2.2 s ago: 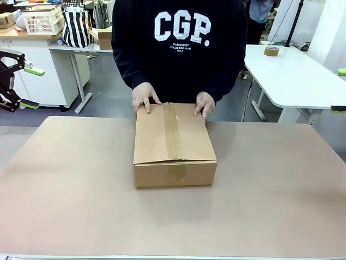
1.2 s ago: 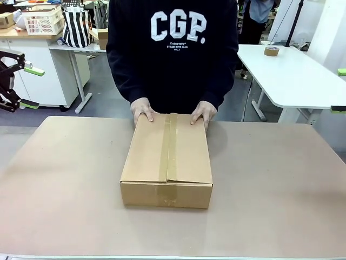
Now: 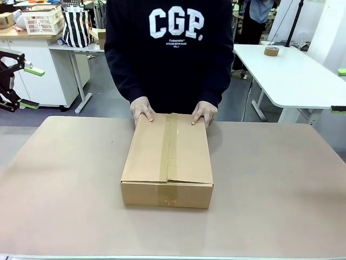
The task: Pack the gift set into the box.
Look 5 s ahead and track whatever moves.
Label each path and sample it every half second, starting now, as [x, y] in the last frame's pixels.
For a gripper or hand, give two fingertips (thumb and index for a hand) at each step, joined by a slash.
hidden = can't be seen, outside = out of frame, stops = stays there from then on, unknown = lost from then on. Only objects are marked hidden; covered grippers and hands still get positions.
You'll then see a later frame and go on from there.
robot's left gripper: [43, 76]/[38, 105] [43, 76]/[38, 105] [80, 79]/[73, 97] [124, 75]/[116, 75] [128, 73]/[121, 71] [144, 98]/[152, 81] [146, 148]/[156, 131] [146, 150]/[156, 133] [144, 162]/[154, 145] stops
robot's right gripper: [331, 109]/[338, 74] [331, 109]/[338, 74] [296, 104]/[305, 77] [251, 91]/[256, 93] [248, 86]/[250, 94] [214, 92]/[220, 111] [186, 119]/[188, 138] [185, 129]/[189, 148] [192, 140]/[197, 157] [192, 143]/[194, 159] [192, 141]/[194, 157]

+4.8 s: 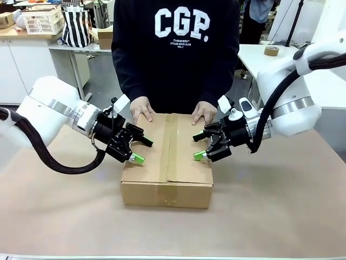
brown tape roll: [271, 51] [271, 51] [271, 51] [271, 51] [271, 51] [270, 52] [267, 54] [255, 56] [227, 57] [199, 56] [195, 61]
hand on the left: [155, 114]/[150, 121] [156, 114]/[150, 121] [156, 114]/[150, 121] outside outside [197, 111]/[194, 115] [191, 107]/[188, 112] [194, 102]/[191, 108] [206, 80]/[205, 87] [195, 43]/[198, 53] [195, 42]/[197, 51]
hand on the right: [194, 123]/[207, 129] [194, 124]/[207, 129] [194, 124]/[207, 129] [199, 105]/[206, 109] [211, 88]/[215, 90] [229, 73]/[233, 74] [250, 62]/[255, 60] [253, 54]/[254, 55] [225, 49]/[222, 61] [202, 49]/[196, 61] [198, 55]/[189, 69]

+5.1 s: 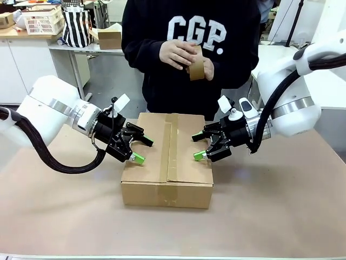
brown tape roll: [195, 63] [177, 78] [178, 88] [175, 94] [174, 100] [174, 102] [174, 103] [175, 102] [174, 97] [173, 99] [173, 105]
hand on the left: [195, 44]/[197, 53] [176, 70]/[180, 75] [173, 108]/[177, 113] [169, 177]/[170, 183] [170, 199]/[168, 207] [170, 205]/[166, 213] [174, 195]/[166, 205] [189, 158]/[185, 180] [186, 112]/[188, 128] [183, 106]/[186, 119] [180, 111]/[184, 123]
hand on the right: [198, 56]/[189, 71] [180, 61]/[184, 83] [175, 71]/[184, 83] [174, 79]/[182, 91] [174, 87]/[182, 98] [174, 90]/[181, 101] [175, 91]/[181, 102] [174, 92]/[182, 102] [173, 86]/[181, 97] [172, 90]/[180, 100] [170, 97]/[179, 105]

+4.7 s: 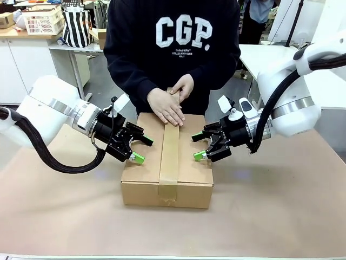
brown tape roll: [173, 101] [172, 107] [173, 110] [178, 112] [200, 109] [205, 106] [218, 107] [227, 116] [219, 123] stops
hand on the left: [181, 107]/[184, 120] [180, 112]/[183, 125] [180, 113]/[184, 125] [182, 112]/[182, 124] [182, 114]/[180, 127] [185, 131]/[178, 148] [183, 137]/[178, 148] [164, 110]/[161, 118] outside outside outside
hand on the right: [171, 93]/[180, 102] [170, 99]/[179, 107] [172, 104]/[179, 111] [175, 107]/[182, 113] [197, 101]/[206, 109] [201, 98]/[211, 105] [215, 98]/[223, 105] [224, 109]/[231, 115] [215, 116]/[221, 122] stops

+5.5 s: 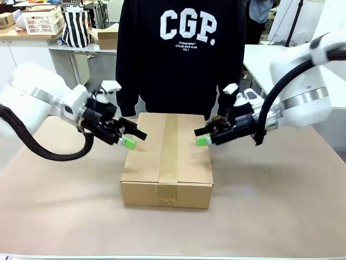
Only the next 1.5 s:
robot's left gripper: [137, 150]/[149, 139] [101, 117]/[115, 132] [44, 108]/[59, 135] [57, 110]/[71, 137]
robot's right gripper: [194, 136]/[195, 145] [226, 131]/[231, 118] [284, 123]/[292, 101] [271, 128]/[278, 107]

